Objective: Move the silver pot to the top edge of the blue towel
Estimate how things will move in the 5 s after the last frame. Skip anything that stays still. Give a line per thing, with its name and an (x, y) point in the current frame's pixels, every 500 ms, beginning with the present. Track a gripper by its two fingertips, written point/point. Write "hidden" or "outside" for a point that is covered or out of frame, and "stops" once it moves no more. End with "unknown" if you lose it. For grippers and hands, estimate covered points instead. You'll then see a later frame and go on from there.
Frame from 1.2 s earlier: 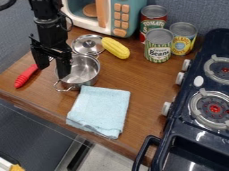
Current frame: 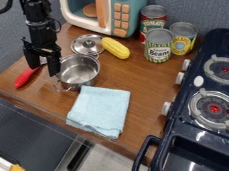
red-handled fork: (34, 70) (34, 70) (34, 70) (37, 71) (37, 75) (35, 72) (37, 70) (48, 74) (63, 78) (79, 80) (74, 80)
silver pot: (77, 72) (77, 72) (77, 72) (77, 72) (77, 72) (77, 72) (77, 72) (85, 75) (104, 80) (127, 85) (127, 85)
light blue towel: (100, 111) (100, 111) (100, 111) (100, 111) (100, 111) (100, 111) (100, 111) (107, 114) (121, 122) (135, 130) (135, 129)
black robot gripper: (35, 67)/(54, 75) (22, 61)/(41, 69) (19, 68)/(37, 76) (23, 75)/(34, 81) (24, 79)/(34, 84) (22, 77)/(32, 82) (24, 74)/(34, 79) (36, 78)/(46, 83) (51, 82)/(60, 87) (64, 84)/(72, 90) (59, 84)/(68, 89)

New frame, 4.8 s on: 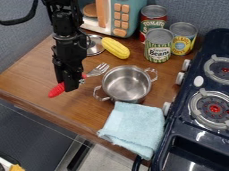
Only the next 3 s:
red-handled fork: (78, 80) (69, 79) (60, 76) (57, 77) (59, 80) stops
black robot gripper: (62, 84)/(71, 90) (54, 82)/(64, 88) (45, 80)/(55, 86) (44, 82)/(54, 87) (47, 85)/(56, 90) (45, 84)/(59, 91) (44, 83)/(61, 92)

